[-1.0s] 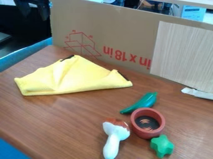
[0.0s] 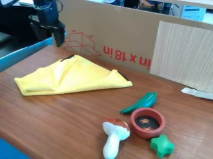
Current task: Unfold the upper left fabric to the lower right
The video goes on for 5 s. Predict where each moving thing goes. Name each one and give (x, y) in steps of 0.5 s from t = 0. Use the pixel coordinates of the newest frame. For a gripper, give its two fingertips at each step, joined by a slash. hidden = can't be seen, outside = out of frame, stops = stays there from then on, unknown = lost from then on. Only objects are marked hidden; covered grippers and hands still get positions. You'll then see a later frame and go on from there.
yellow cloth: (73, 78) (73, 78) (73, 78) (73, 78) (73, 78) (72, 78) (72, 78) (72, 74) (71, 78) (65, 87) (59, 96)
black robot gripper: (42, 41)/(59, 46) (44, 42)/(59, 45) (46, 46)/(60, 47) (48, 50)/(63, 51) (50, 57)/(64, 58) (55, 64)/(68, 66) (59, 67)/(66, 69) (53, 60)/(56, 62) (40, 75)/(43, 76) (34, 96)/(37, 98) (38, 128)/(42, 130)

